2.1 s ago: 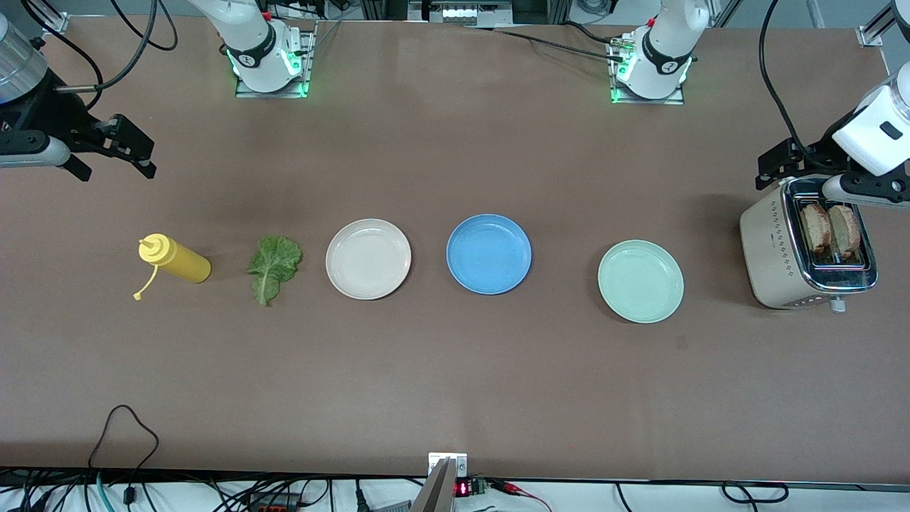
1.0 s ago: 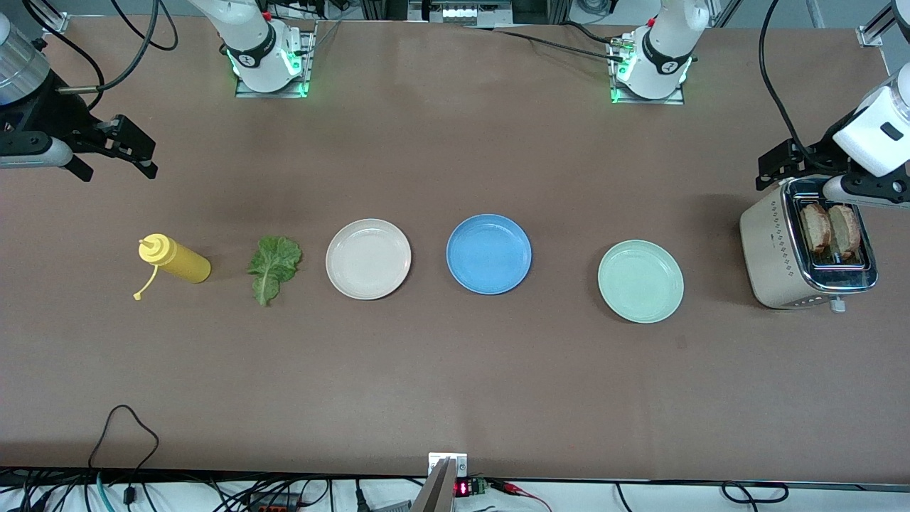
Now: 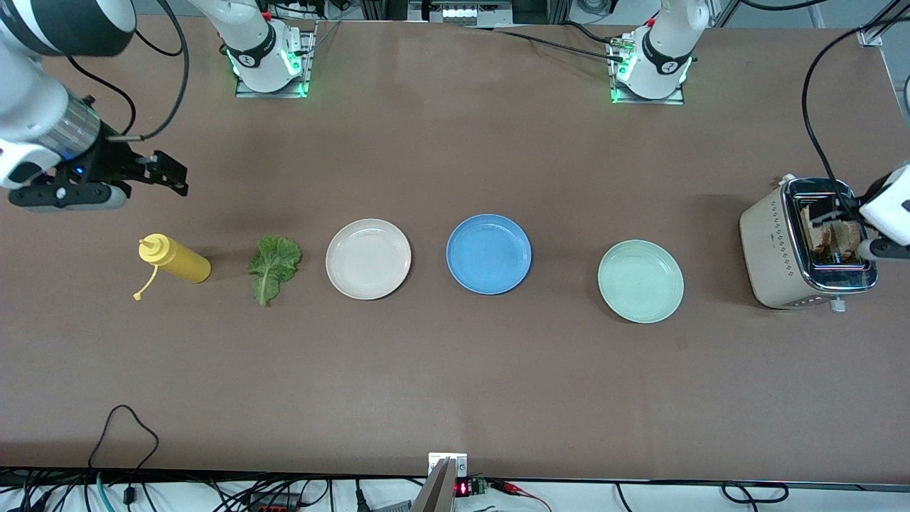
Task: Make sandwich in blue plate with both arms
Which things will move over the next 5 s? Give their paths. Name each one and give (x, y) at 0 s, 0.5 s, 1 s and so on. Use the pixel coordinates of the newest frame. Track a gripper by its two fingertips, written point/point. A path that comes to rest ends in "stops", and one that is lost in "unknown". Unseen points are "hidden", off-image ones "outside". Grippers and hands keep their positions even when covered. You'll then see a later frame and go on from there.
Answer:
green lettuce leaf: (274, 266) (274, 266) (274, 266) (274, 266) (274, 266) (274, 265) (273, 264) (263, 269) (249, 258) (275, 244) (300, 229)
bread slice: (816, 230) (816, 230) (816, 230) (816, 230) (816, 230) (849, 220) (830, 222) (695, 215) (586, 212) (544, 222) (502, 232)
robot's left gripper: (815, 223)/(878, 225) (797, 241)/(848, 247) (808, 226)/(839, 228) (809, 226)/(832, 227) (821, 229)/(825, 229) (868, 210)/(873, 210) (854, 208)/(859, 209) (711, 202)/(714, 204) (589, 210)/(591, 211) (506, 230)/(507, 231) (492, 236)/(493, 237)
robot's right gripper: (130, 194)/(182, 192) (177, 242)/(224, 238) (217, 273)/(258, 269) (238, 289)/(276, 285) (244, 297)/(280, 293) (252, 299)/(273, 296) (256, 299)/(259, 298) (245, 303)/(247, 303) (234, 294)/(235, 293) (255, 278)/(257, 277) (302, 262)/(304, 260)

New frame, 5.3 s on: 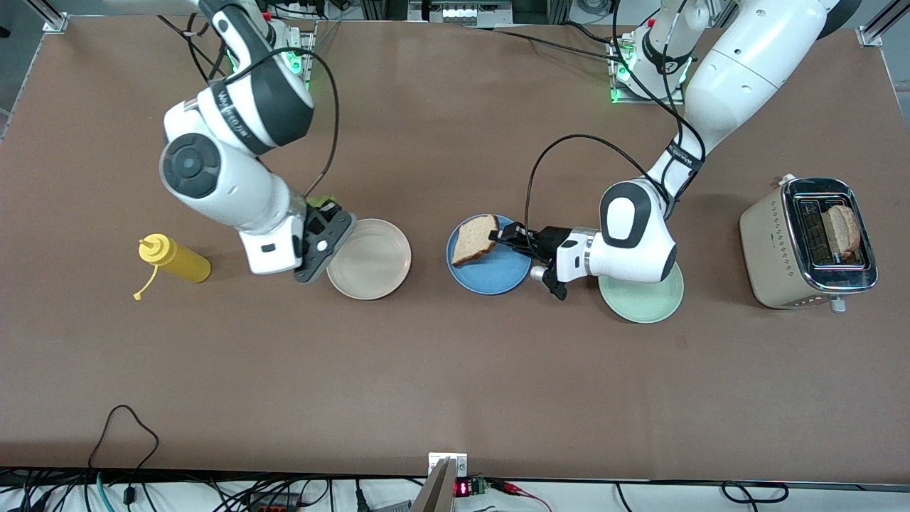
green lettuce leaf: (317, 219) hidden hidden hidden hidden hidden (500, 260) stops
bread slice: (475, 239) (483, 247) (491, 252) stops
robot's left gripper: (489, 236)/(490, 237) (499, 239)/(509, 250) (572, 227)/(592, 256) (660, 216)/(689, 252) (766, 228)/(810, 262) (773, 234)/(823, 257) (778, 242)/(833, 251) stops
robot's right gripper: (333, 249)/(334, 247) (381, 244)/(382, 243) (425, 244)/(426, 242) (483, 249)/(484, 247) (497, 263)/(498, 262) (509, 266)/(510, 265) (510, 273)/(520, 257) (452, 282)/(482, 248) (312, 305)/(355, 276) (206, 281)/(244, 241) (133, 274)/(156, 226)

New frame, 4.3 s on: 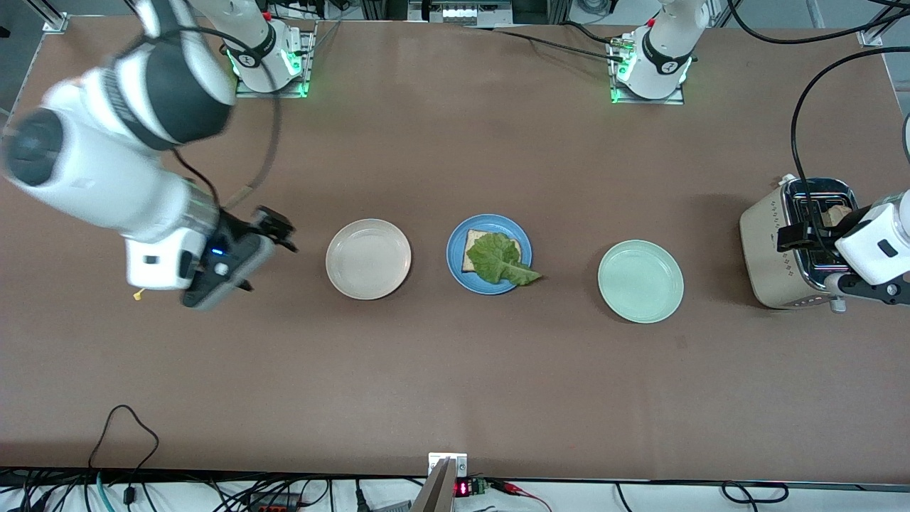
yellow squeeze bottle: (175, 259) (175, 259) (175, 259) (175, 259) (175, 259) (175, 259) (175, 259) (175, 265) (197, 282) (256, 294) (311, 289)
robot's right gripper: (250, 287)/(291, 252) (155, 277)/(183, 230) (98, 265)/(118, 217) (107, 268)/(122, 225) (141, 281)/(155, 243) (163, 282)/(175, 246) (174, 280)/(184, 243) (188, 279)/(194, 253) (201, 291)/(204, 273) (279, 309)/(280, 289) (328, 311)/(329, 292)

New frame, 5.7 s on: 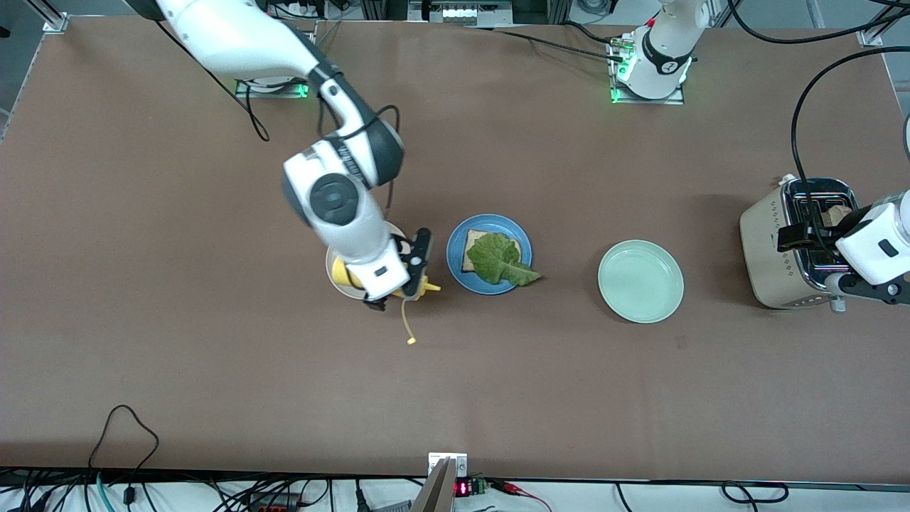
yellow squeeze bottle: (378, 279) (403, 268) (427, 256) (416, 264) (341, 275) (253, 270) (200, 268) (207, 273) (218, 273) stops
robot's left gripper: (781, 247)/(837, 256) (781, 247)/(837, 256) (781, 247)/(837, 256) (781, 247)/(837, 256) (780, 247)/(837, 256) (779, 247)/(835, 256) (772, 225)/(826, 234) (827, 230)/(885, 234) (855, 247)/outside (832, 239)/(868, 243) (837, 225)/(854, 226)
robot's right gripper: (389, 294)/(394, 278) (412, 284)/(416, 269) (426, 275)/(429, 261) (416, 284)/(420, 270) (353, 294)/(358, 276) (270, 283)/(272, 262) (215, 281)/(216, 261) (232, 283)/(233, 266) (241, 281)/(243, 265) (232, 285)/(236, 260) (201, 286)/(207, 248)

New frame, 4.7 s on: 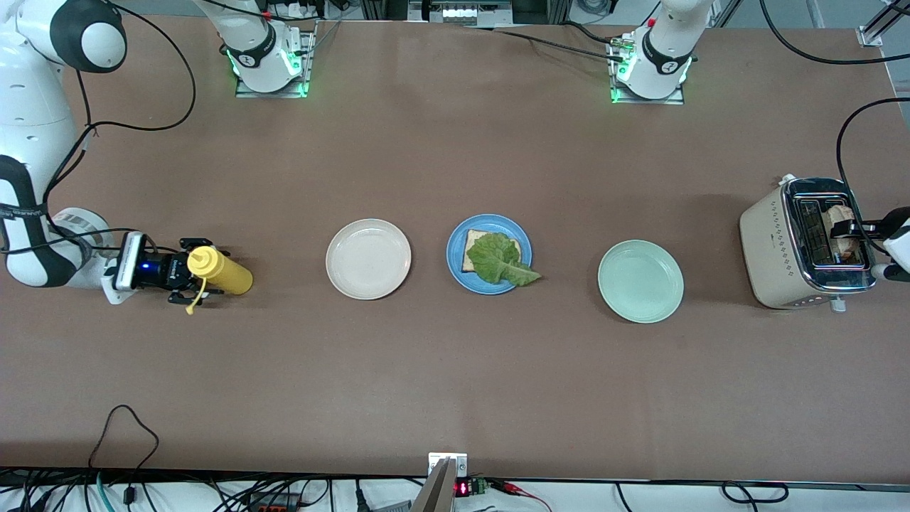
bread slice: (843, 232) (843, 232) (864, 228) (850, 225) (716, 226) (568, 219) (499, 244) (483, 242) stops
robot's left gripper: (834, 234)/(864, 237) (839, 220)/(850, 221) (861, 217)/(868, 218) (894, 204)/(902, 205) (740, 206)/(745, 209) (589, 206)/(593, 211) (506, 227)/(509, 230) (498, 229)/(500, 232) (505, 235)/(507, 237) (512, 236)/(523, 249) (553, 223)/(578, 251)
robot's right gripper: (223, 289)/(228, 255) (189, 283)/(194, 244) (130, 284)/(137, 240) (105, 268)/(130, 230) (93, 247)/(139, 225) (86, 214)/(140, 202) (90, 178)/(147, 170) (69, 170)/(130, 164) (49, 173)/(112, 168) (29, 176)/(95, 171) (34, 184)/(99, 179)

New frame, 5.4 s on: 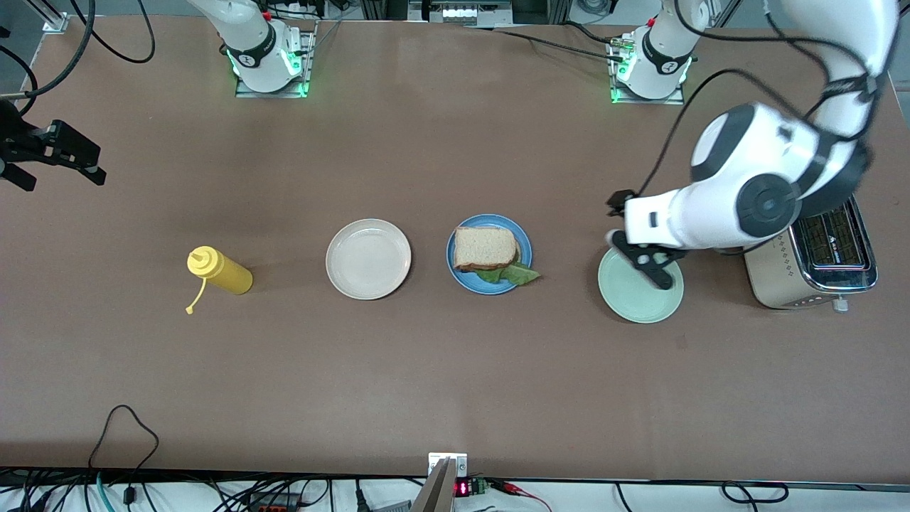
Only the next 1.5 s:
robot's left gripper: (616, 212)/(650, 243) (717, 205)/(770, 229) (740, 209)/(797, 218) (749, 196)/(805, 201)

